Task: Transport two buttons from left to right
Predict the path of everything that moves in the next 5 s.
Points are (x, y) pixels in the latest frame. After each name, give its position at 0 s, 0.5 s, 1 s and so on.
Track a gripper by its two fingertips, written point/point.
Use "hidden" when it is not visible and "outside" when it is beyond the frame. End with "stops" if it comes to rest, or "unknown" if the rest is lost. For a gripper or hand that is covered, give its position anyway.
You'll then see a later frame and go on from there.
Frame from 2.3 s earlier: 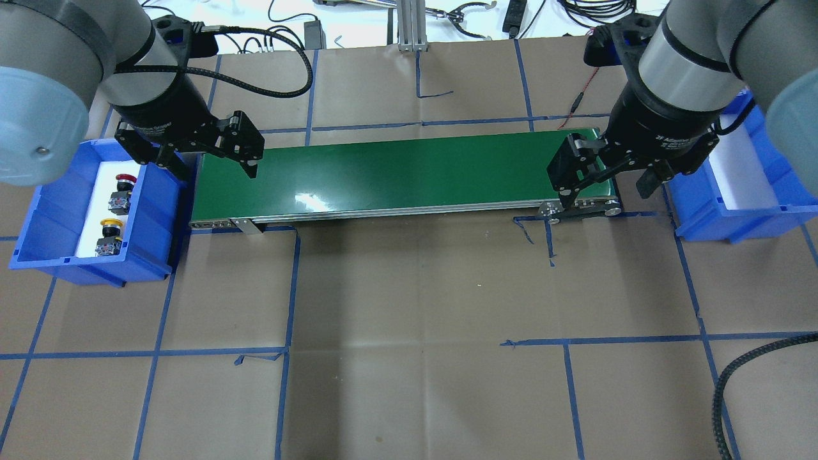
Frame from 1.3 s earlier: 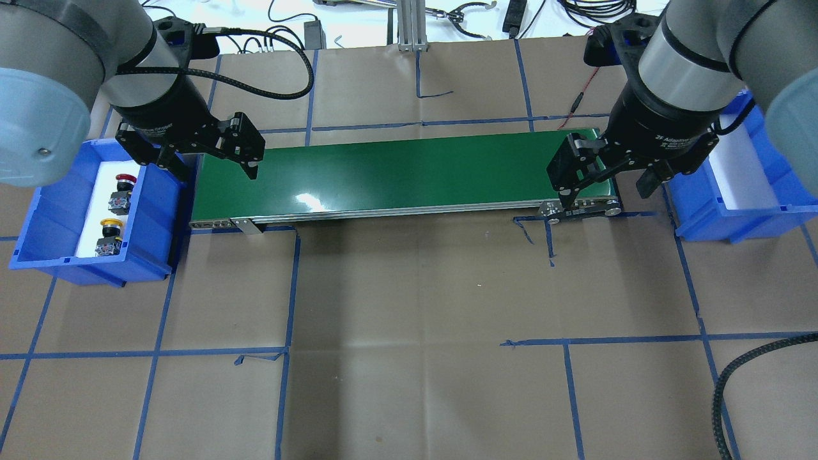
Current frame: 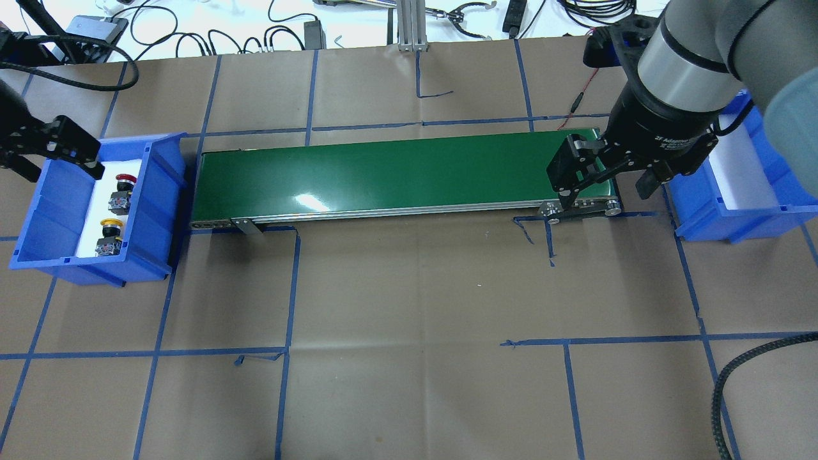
yellow-capped push button: (110, 236) (110, 236) (110, 236) (110, 236) (110, 236) (110, 236) (106, 235) (99, 232) (75, 217) (63, 177) (112, 138)
robot's left gripper: (40, 176)/(99, 173) outside/(22, 199) outside/(23, 203) (20, 201)/(70, 199) (61, 218)/(107, 217) (85, 231)/(128, 230) (96, 234)/(134, 234) (106, 234)/(124, 233) (82, 211)/(98, 211) (49, 174)/(67, 174) (106, 129)/(125, 129)

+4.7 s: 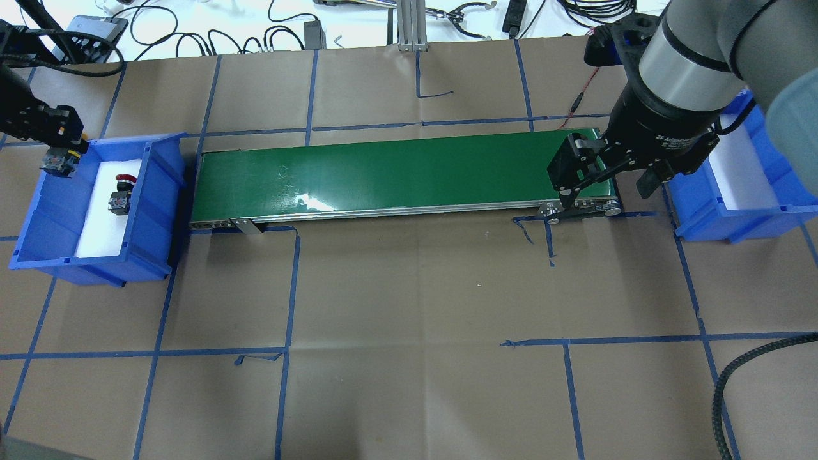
yellow-capped push button: (63, 157) (154, 142) (231, 154) (259, 169) (268, 176) (278, 178) (288, 177) (298, 176) (311, 175) (322, 174) (334, 173)
robot's left gripper: (61, 150)/(79, 151) (154, 127)/(172, 127) (226, 145)/(244, 143) (256, 164)/(272, 162) (261, 173)/(277, 170) (235, 152)/(278, 145) (202, 109)/(254, 101) (157, 87)/(210, 83) (78, 102)/(128, 100) (33, 124)/(81, 123) (55, 136)/(100, 135)

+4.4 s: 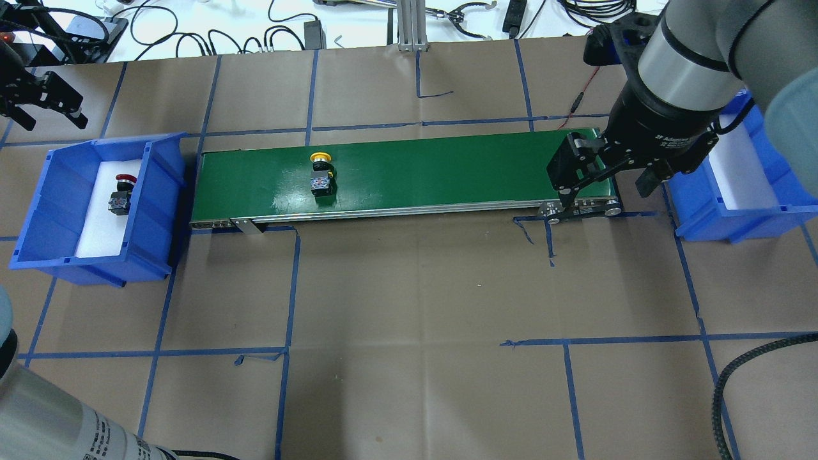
yellow-capped push button: (321, 174) (332, 173) (343, 173) (354, 172) (364, 171) (376, 170) (388, 170) (397, 169) (406, 168) (421, 168) (429, 167)
red-capped push button: (123, 194) (123, 194) (123, 194) (123, 194) (123, 194) (120, 190) (112, 183) (86, 168) (90, 149) (171, 126) (220, 135)
robot's left gripper: (34, 123)/(83, 121) (50, 134)/(95, 133) (77, 154)/(121, 154) (94, 174)/(137, 174) (109, 189)/(149, 188) (117, 188)/(141, 188) (112, 178)/(128, 178) (78, 155)/(95, 156) (71, 124)/(90, 124) (157, 114)/(175, 113) (229, 132)/(246, 131)

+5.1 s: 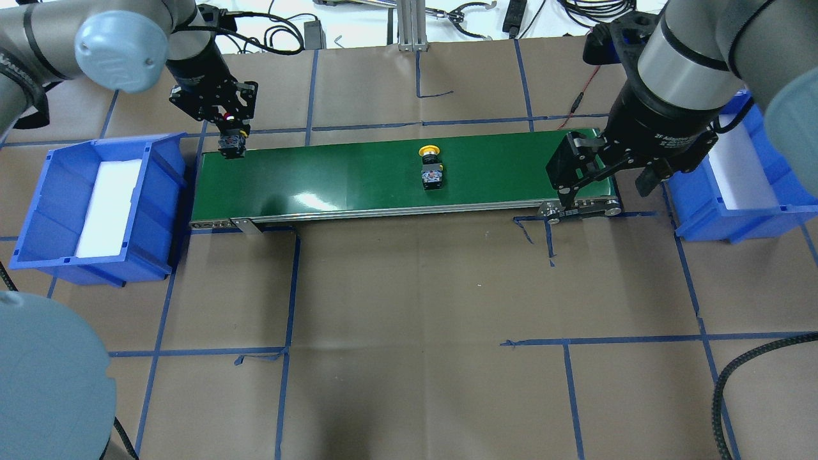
yellow-capped push button: (431, 167) (444, 166) (457, 165) (466, 165) (481, 164) (493, 163) (500, 162) (518, 162) (529, 161) (551, 155) (605, 129)
red-capped push button: (233, 139) (237, 154) (242, 168) (247, 177) (262, 178) (273, 179) (280, 178) (298, 176) (308, 175) (321, 175) (331, 174)
robot's left gripper: (234, 138)/(251, 137) (234, 156)/(250, 155) (238, 166)/(254, 165) (236, 170)/(258, 168) (214, 151)/(259, 148) (185, 142)/(239, 139) (163, 162)/(225, 155) (181, 162)/(244, 157) (187, 166)/(249, 164) stops
robot's right gripper: (566, 198)/(637, 190) (565, 199)/(635, 190) (561, 196)/(630, 187) (548, 171)/(612, 163) (532, 128)/(588, 121) (516, 118)/(566, 115) (505, 127)/(552, 128) (499, 143)/(544, 147) (504, 160)/(544, 162) (540, 158)/(561, 157) (603, 125)/(626, 124)

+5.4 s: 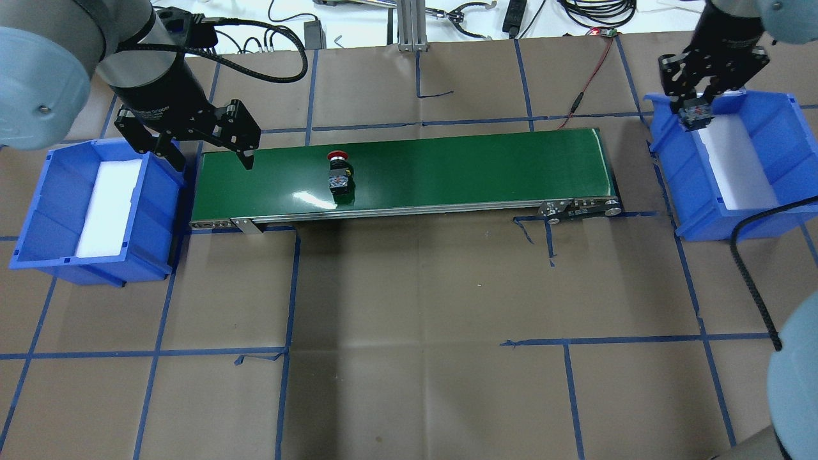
yellow-capped push button: (694, 111) (758, 132) (770, 155) (745, 180) (730, 190) stops
red-capped push button: (340, 172) (351, 172) (361, 172) (371, 171) (386, 170) (396, 169) (409, 167) (422, 166) (435, 166) (446, 165) (459, 165)
robot's right gripper: (714, 105)/(740, 103) (776, 130)/(800, 128) (737, 169)/(759, 167) (720, 189)/(741, 188) (714, 189)/(748, 187) (731, 161)/(774, 158) (742, 108)/(801, 102) (644, 89)/(703, 85) (549, 102)/(608, 101) (532, 114)/(589, 115) (526, 123)/(581, 124)

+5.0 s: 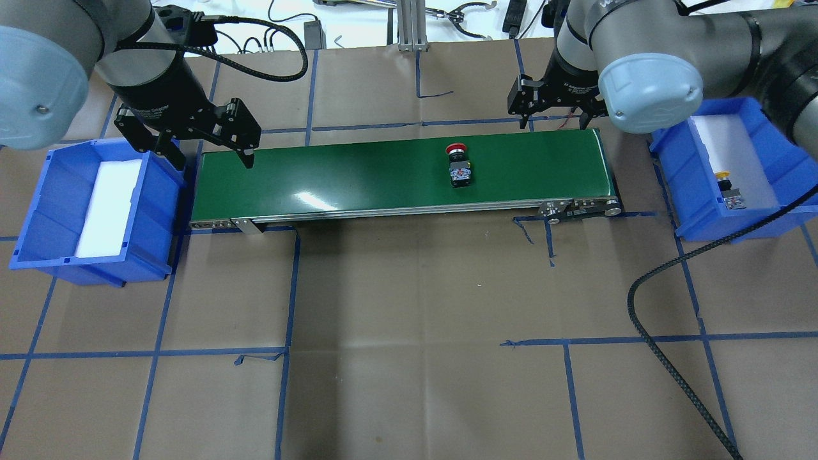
red-capped push button: (459, 165) (470, 164) (477, 164) (490, 163) (502, 162) (512, 161) (520, 161) (595, 121) (645, 119) (691, 123) (738, 128)
robot's right gripper: (526, 123)/(581, 124) (516, 132)/(568, 134) (503, 134)/(552, 137) (494, 140)/(541, 144) (492, 149)/(537, 152) (499, 162)/(539, 165) (529, 167)/(549, 167) (595, 119)/(618, 118) (695, 92)/(718, 90) (731, 107)/(752, 104) (729, 132)/(748, 129)

